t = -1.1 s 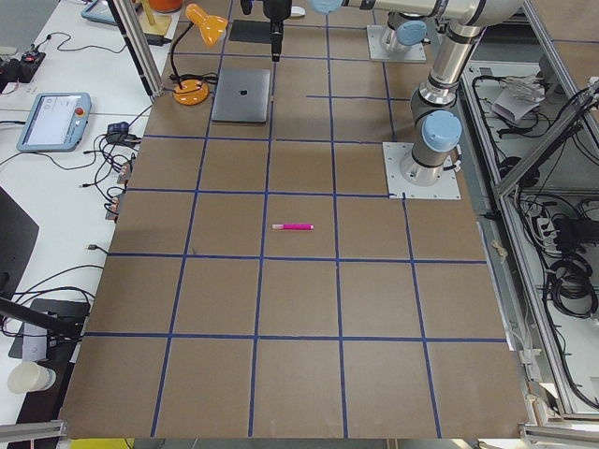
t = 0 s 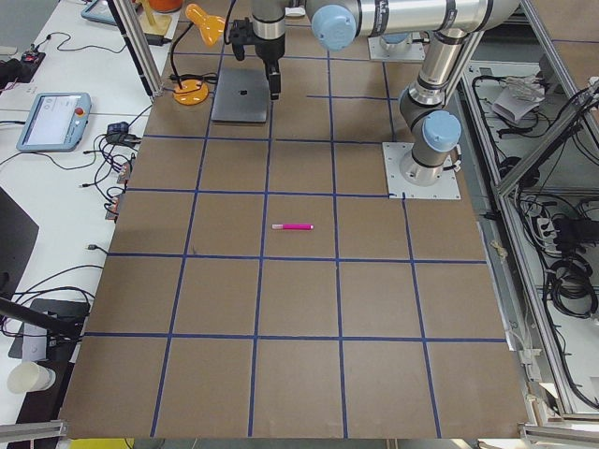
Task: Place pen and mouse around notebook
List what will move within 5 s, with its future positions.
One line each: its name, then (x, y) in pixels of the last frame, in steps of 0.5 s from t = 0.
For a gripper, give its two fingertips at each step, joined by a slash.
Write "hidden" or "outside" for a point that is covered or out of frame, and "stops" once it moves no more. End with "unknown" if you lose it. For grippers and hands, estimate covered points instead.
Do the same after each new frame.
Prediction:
pink pen: (293, 226) (293, 226) (293, 226) (293, 226) (293, 226) (285, 206) (275, 180) (265, 154) (256, 112) (266, 97) (281, 90)
white computer mouse: (294, 12) hidden (294, 12) (292, 12) (271, 5) (261, 10) (254, 18) (248, 27) stops
right gripper: (275, 100)/(275, 93) (282, 162)/(282, 153) (283, 212)/(283, 203) (286, 235)/(286, 225) (292, 235)/(292, 225) (287, 213)/(286, 205) (278, 185)/(278, 179) (270, 158)/(269, 153) (260, 113)/(258, 110) (269, 97)/(266, 95) (283, 89)/(279, 88)
left gripper: outside outside (295, 14)/(294, 7) (293, 15)/(292, 8) (271, 10)/(271, 2) (261, 12)/(260, 4) (254, 16)/(253, 8) (247, 20)/(246, 13) outside outside outside

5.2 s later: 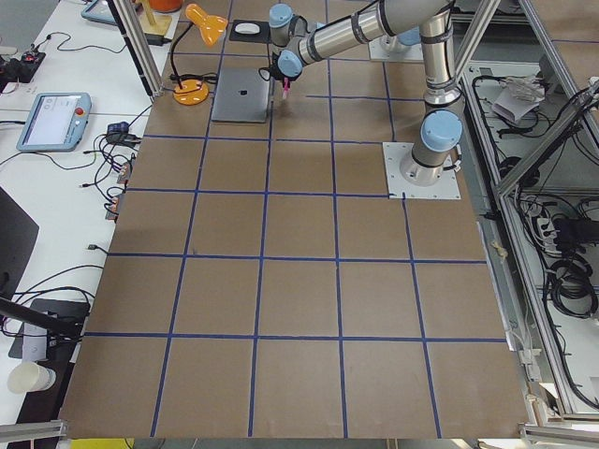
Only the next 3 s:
pink pen: (285, 88) (292, 92) (297, 96) stops
right gripper: (287, 86)/(284, 86) (295, 89)/(288, 89) (300, 90)/(291, 90) (294, 84)/(288, 82) (287, 78)/(284, 73) (282, 74)/(282, 67) (282, 74)/(282, 67)

